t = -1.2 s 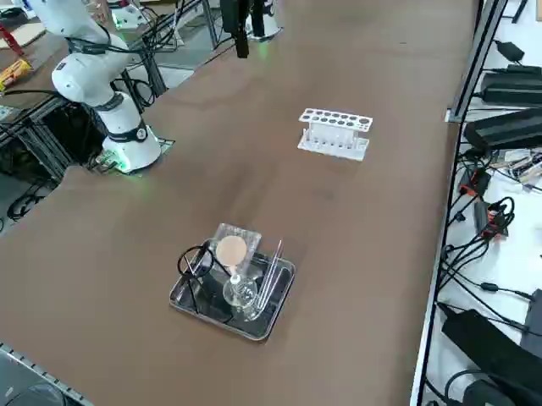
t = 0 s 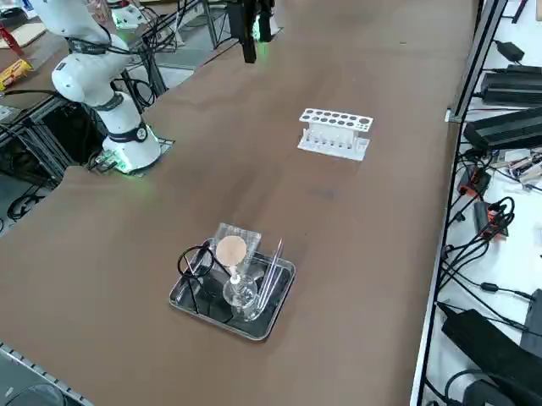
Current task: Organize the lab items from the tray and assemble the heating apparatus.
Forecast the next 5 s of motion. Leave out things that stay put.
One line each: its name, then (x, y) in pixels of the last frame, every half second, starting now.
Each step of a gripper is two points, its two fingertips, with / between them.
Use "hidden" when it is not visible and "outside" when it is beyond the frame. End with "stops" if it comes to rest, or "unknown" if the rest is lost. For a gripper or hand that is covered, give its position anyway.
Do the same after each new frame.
gripper: (250, 62)/(267, 42) (256, 90)/(270, 70) (253, 140)/(263, 114) (255, 198)/(261, 168) (275, 220)/(264, 191) (289, 233)/(265, 209) (298, 229)/(266, 213) (298, 232)/(267, 221) (299, 240)/(269, 230) (296, 245)/(271, 236) (293, 249)/(269, 240)

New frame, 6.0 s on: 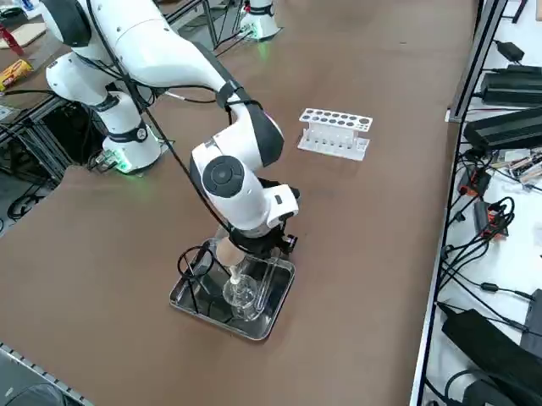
clear glass test tube: (270, 275) (276, 269) (283, 263) (289, 257) (297, 231) (304, 204) (320, 174) (339, 147) hidden hidden hidden
glass alcohol lamp: (240, 290) (231, 288) (222, 286) (213, 284) stops
gripper: (286, 251)/(273, 246) (284, 250)/(277, 247) (296, 246)/(288, 244) (308, 227)/(300, 225) (316, 205)/(307, 202) (325, 180)/(318, 177) (343, 142)/(335, 139) (363, 106)/(356, 103) (375, 86)/(368, 83) (375, 67)/(367, 65) (379, 47)/(371, 46)

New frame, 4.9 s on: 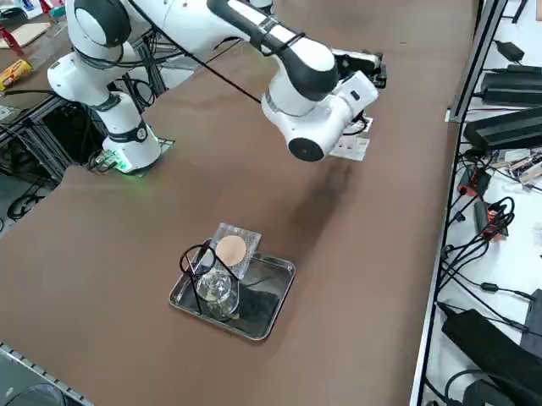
gripper: (377, 54)/(369, 53) (382, 40)/(374, 39) (384, 49)/(376, 48) (386, 59)/(379, 58) (386, 61)/(378, 60) (382, 65)/(375, 64) (379, 67)/(372, 66) (376, 68)/(369, 67) (375, 71)/(368, 70) (373, 72)/(366, 71) (378, 75)/(361, 72)

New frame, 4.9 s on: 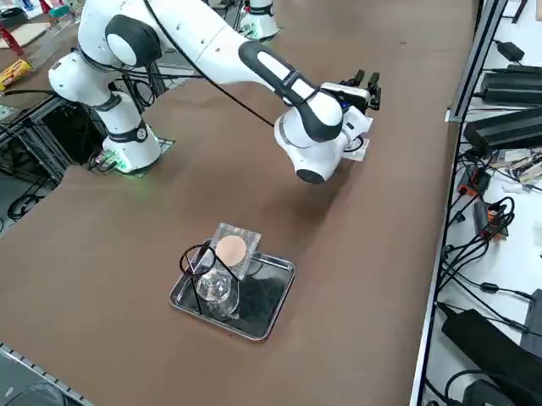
gripper: (375, 74)/(363, 72) (381, 76)/(357, 72) (381, 85)/(355, 79) (371, 110)/(342, 99) (358, 122)/(328, 104) (336, 140)/(312, 112) (307, 171)/(298, 131) (285, 228)/(293, 187) (255, 281)/(272, 243) (245, 281)/(266, 248) (235, 280)/(253, 254)

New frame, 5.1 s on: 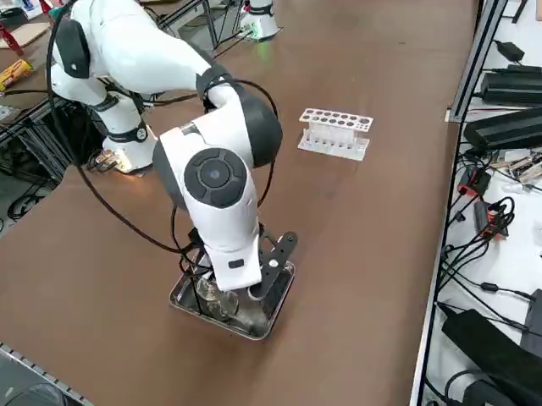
gripper: (232, 282)/(249, 257) (224, 285)/(242, 261) (216, 288)/(233, 265) (213, 288)/(229, 266) (211, 288)/(226, 268) (209, 287)/(223, 268) (208, 288)/(222, 268) (207, 287)/(221, 268) (203, 288)/(218, 269) stops

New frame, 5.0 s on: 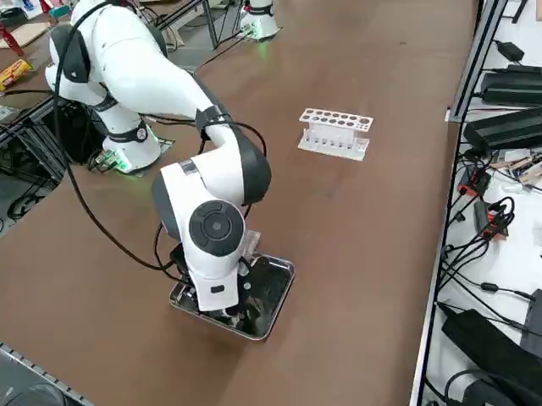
glass alcohol lamp: hidden hidden hidden hidden hidden hidden hidden hidden (269, 213) (274, 200) (278, 186)
gripper: (201, 286)/(214, 269) (202, 286)/(214, 270) (203, 287)/(214, 272) (205, 285)/(213, 275) (207, 287)/(214, 277) (209, 289)/(216, 279) (213, 293)/(221, 282) (221, 283)/(228, 272) (263, 206)/(270, 197) (288, 175)/(293, 167) (296, 169)/(301, 163)

